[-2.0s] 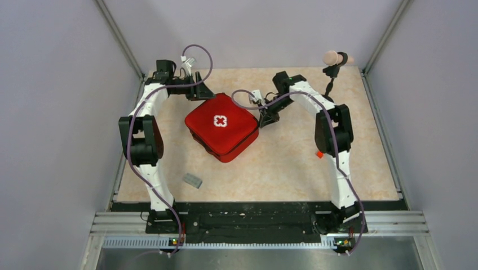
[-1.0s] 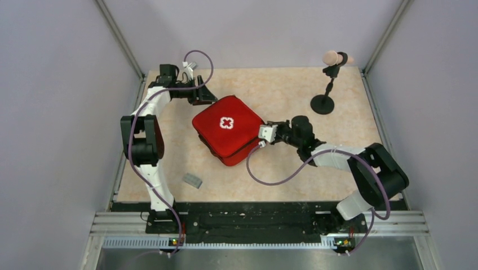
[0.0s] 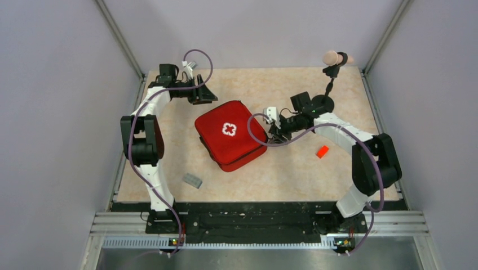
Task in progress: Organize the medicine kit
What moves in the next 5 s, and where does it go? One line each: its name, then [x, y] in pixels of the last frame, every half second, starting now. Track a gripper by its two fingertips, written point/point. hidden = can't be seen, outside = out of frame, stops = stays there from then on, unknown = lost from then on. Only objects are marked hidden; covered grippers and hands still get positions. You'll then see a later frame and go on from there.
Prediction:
robot's left gripper: [212, 101]/[217, 98] [212, 101]/[217, 99] [212, 101]/[217, 99] [213, 100]/[218, 97] [219, 95]/[230, 94] [203, 121]/[218, 121] [201, 92]/[213, 92] [228, 104]/[232, 104] [229, 104]/[229, 104] [228, 108]/[231, 107] [232, 109]/[235, 109]
robot's right gripper: [269, 142]/[269, 133] [271, 148]/[272, 139] [269, 139]/[269, 136] [270, 138]/[270, 138] [265, 124]/[265, 123] [250, 95]/[250, 95] [243, 93]/[243, 93] [239, 97]/[239, 97] [239, 99]/[239, 98] [242, 105]/[242, 104] [239, 105]/[239, 104]

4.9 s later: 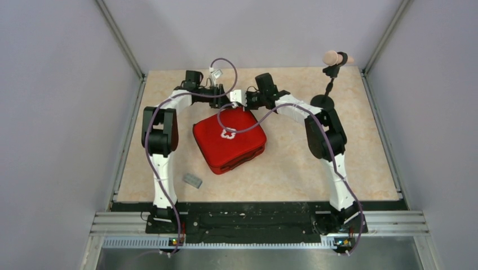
red first aid case: [229, 140] [227, 139] [226, 142] [222, 143] [226, 145] [226, 145] [225, 149] stops
robot's left gripper: [233, 108]/[236, 108] [233, 112]/[233, 112] [230, 112]/[231, 112] [215, 111]/[216, 111] [213, 103]/[219, 101] [233, 115]/[236, 115] [233, 119]/[233, 119] [218, 116]/[218, 116] [211, 105]/[217, 102] [237, 115]/[241, 117] [237, 118]/[237, 118]
robot's right gripper: [240, 104]/[240, 104] [239, 105]/[239, 104] [243, 106]/[243, 106] [251, 114]/[251, 114] [255, 118]/[255, 118] [252, 119]/[252, 119] [252, 123]/[252, 123] [251, 122]/[251, 122] [254, 124]/[254, 124] [246, 114]/[246, 114] [244, 115]/[244, 115]

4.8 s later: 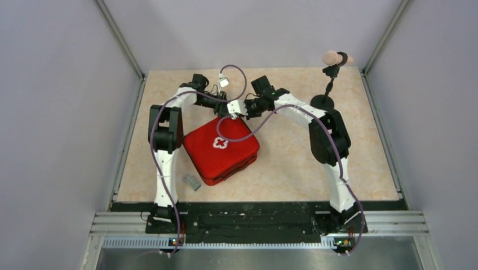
robot's left gripper: [237, 117]/[238, 118] [236, 117]/[236, 117] [224, 115]/[224, 115] [218, 113]/[218, 113] [204, 114]/[208, 112] [229, 100]/[233, 101] [232, 109]/[235, 108] [232, 113]/[235, 111] [231, 114]/[235, 114] [239, 115]/[242, 118] [240, 118]/[240, 119]
robot's right gripper: [245, 114]/[245, 114] [247, 116]/[247, 116] [260, 122]/[260, 121] [270, 125]/[270, 125] [275, 131]/[275, 131] [270, 129]/[269, 120] [260, 134]/[259, 125] [255, 129]/[255, 125] [255, 127]/[255, 127] [254, 119]/[254, 119] [253, 120]/[253, 120]

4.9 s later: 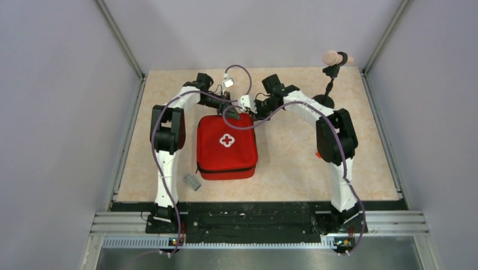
red first aid case: [227, 146] [225, 148] [221, 143] [223, 141] [220, 144] [215, 147] [214, 147] [214, 147] [213, 147] [213, 148] [217, 152]
robot's left gripper: [240, 118]/[240, 118] [237, 118]/[237, 118] [223, 108]/[223, 108] [235, 110]/[236, 110] [224, 96]/[231, 95] [193, 107]/[201, 106] [191, 118]/[199, 117] [190, 116]/[198, 116] [193, 114]/[200, 114] [222, 109]/[227, 112] [233, 122]/[233, 122]
robot's right gripper: [253, 120]/[253, 120] [256, 119]/[256, 119] [262, 135]/[262, 135] [256, 127]/[255, 120] [246, 141]/[246, 134] [249, 123]/[248, 113] [239, 124]/[237, 117] [236, 123]/[235, 120] [235, 121]/[234, 121] [240, 123]/[240, 122] [244, 126]/[244, 126]

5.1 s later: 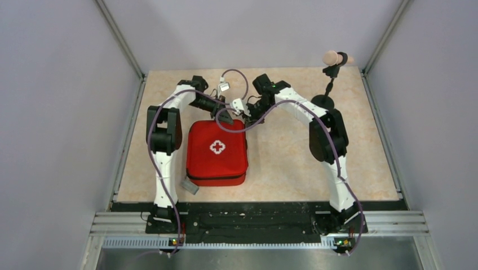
red first aid case: [217, 153] [222, 146] [225, 137] [225, 138] [228, 141] [228, 140] [226, 140] [223, 140] stops
robot's left gripper: [233, 123]/[233, 123] [236, 115]/[236, 115] [225, 97]/[226, 97] [234, 106]/[234, 106] [240, 109]/[240, 109] [239, 109]/[239, 109] [237, 107]/[237, 107] [236, 109]/[236, 109] stops
robot's right gripper: [246, 127]/[246, 127] [255, 138]/[255, 137] [261, 151]/[261, 149] [260, 126]/[260, 117] [254, 134]/[252, 125] [254, 128]/[254, 127] [258, 136]/[257, 130] [251, 143]/[248, 133] [246, 135]/[246, 135] [255, 140]/[255, 140] [251, 143]/[250, 134]

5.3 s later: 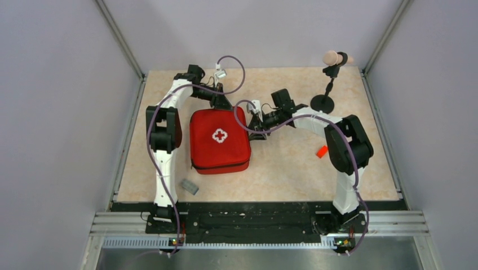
robot's left gripper: [233, 109]/[233, 109] [232, 109]/[233, 109] [226, 103]/[226, 103] [210, 103]/[210, 103] [200, 91]/[207, 91] [236, 105]/[238, 110] [240, 113]/[241, 116] [248, 117]/[248, 123] [248, 121]/[248, 121] [242, 115]/[242, 115] [237, 109]/[237, 109]
robot's right gripper: [247, 139]/[246, 132] [247, 139]/[247, 139] [257, 138]/[257, 137] [259, 130]/[259, 130] [257, 125]/[257, 124] [257, 121]/[257, 120] [258, 122]/[258, 122] [258, 122]/[258, 121] [259, 120]/[259, 120] [269, 123]/[269, 123] [266, 125]/[265, 117]

